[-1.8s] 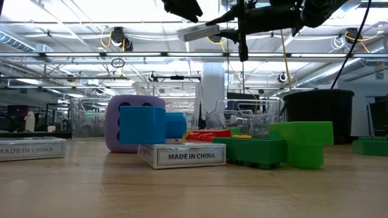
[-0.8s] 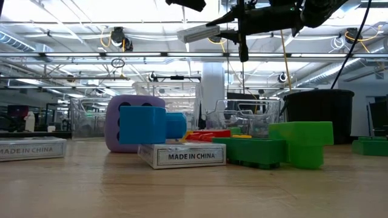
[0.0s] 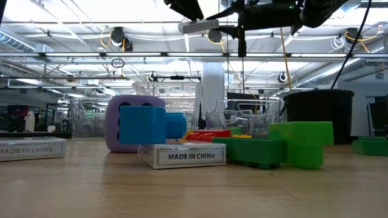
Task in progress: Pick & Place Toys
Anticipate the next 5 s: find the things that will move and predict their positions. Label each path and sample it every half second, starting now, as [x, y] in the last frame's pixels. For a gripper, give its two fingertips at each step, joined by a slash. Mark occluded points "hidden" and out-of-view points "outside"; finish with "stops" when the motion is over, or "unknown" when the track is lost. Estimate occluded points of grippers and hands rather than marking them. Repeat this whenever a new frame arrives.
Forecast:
white card box: [198, 27] [198, 24] [198, 25] [185, 20] [153, 24] [124, 54] [119, 84] [115, 94] [108, 103] [101, 113] hidden
clear plastic bin: [102, 119] [102, 119] [102, 119] [102, 119] [102, 119] [102, 119] [102, 119] [102, 119] [98, 118] [94, 118] [93, 118]
robot's left gripper: [197, 21]/[204, 19] [197, 26]/[203, 25] [197, 27]/[203, 26] [191, 23]/[196, 21] [143, 23]/[155, 17] [120, 59]/[137, 57] [116, 88]/[135, 86] [113, 100]/[131, 97] [108, 116]/[127, 112] [97, 118]/[116, 116] [97, 117]/[116, 115]
robot's right gripper: [208, 20]/[208, 25] [208, 18]/[208, 23] [208, 17]/[208, 24] [211, 11]/[211, 28] [216, 12]/[215, 29] outside/[224, 12] outside/[231, 6] outside/[230, 9] outside/[230, 13] [233, 6]/[231, 22] [233, 5]/[231, 21]

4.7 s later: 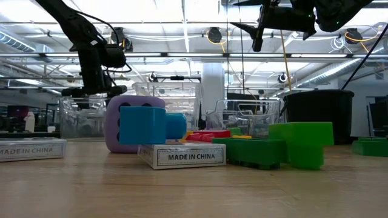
robot's left gripper: [92, 118]/[111, 117] [101, 117]/[119, 114] [105, 125]/[123, 123] [110, 128]/[128, 126] [112, 126]/[131, 125] [112, 126]/[130, 125] [110, 126]/[132, 125] [118, 115]/[136, 110] [128, 55]/[137, 39] [127, 12]/outside outside
robot's right gripper: [233, 5]/[231, 21] [233, 5]/[231, 21] [233, 5]/[231, 21] [233, 7]/[231, 23] [233, 7]/[231, 23] [233, 7]/[231, 23] [233, 7]/[231, 23] [233, 7]/[231, 23] [231, 7]/[230, 23] outside/[218, 17] outside

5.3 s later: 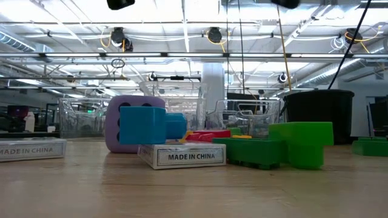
dark green toy block: [372, 147] [372, 147] [372, 147] [366, 146] [339, 145] [319, 142] [315, 142] hidden hidden hidden hidden
robot's right gripper: outside [382, 24]/[370, 39] outside [380, 130]/outside [324, 140]/[348, 150] [304, 141]/[323, 148] [322, 146]/[333, 149] [308, 132]/[319, 136] [268, 86]/[276, 95] [257, 11]/[257, 12] [274, 31]/[274, 31]

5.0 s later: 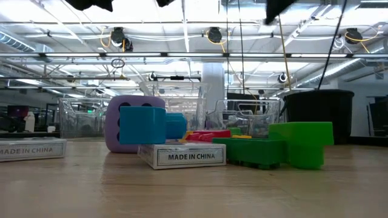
dark green toy block: hidden hidden hidden hidden hidden hidden hidden [256, 59] [241, 51] [241, 95] [231, 113]
robot's right gripper: [274, 31]/[274, 31] [291, 66]/[291, 66] [298, 85]/[314, 86] [295, 116]/[322, 121] [294, 131]/[320, 135] [303, 143]/[326, 144] [306, 138]/[319, 139] [268, 80]/[278, 85] [239, 51]/[246, 56] [239, 97]/[244, 99] [228, 114]/[233, 116]

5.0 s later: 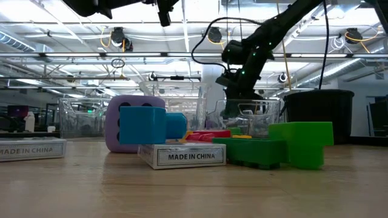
dark green toy block: [231, 113] [234, 124] [237, 131] stops
robot's right gripper: [228, 114]/[233, 116] [223, 125]/[230, 127] [224, 126]/[231, 127] [222, 124]/[229, 126] [221, 123]/[231, 125] [221, 84]/[228, 88] [227, 52]/[234, 57] [228, 47]/[235, 53] [228, 47]/[235, 53] [228, 47]/[235, 53] [227, 44]/[233, 51]

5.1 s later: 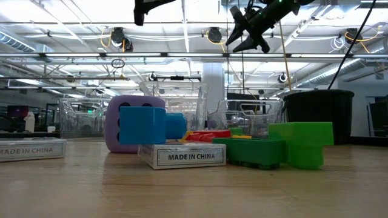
robot's left gripper: outside [168, 19]/outside [136, 19]/outside [103, 43]/[115, 18] [45, 43]/[66, 20] outside/[28, 14] outside/[45, 63] [32, 97]/[72, 87] [32, 112]/[72, 96] [10, 127]/[55, 101] outside/[24, 146]
robot's right gripper: [227, 44]/[233, 51] outside outside outside outside outside outside/[213, 7] outside/[218, 9] outside/[216, 9] stops

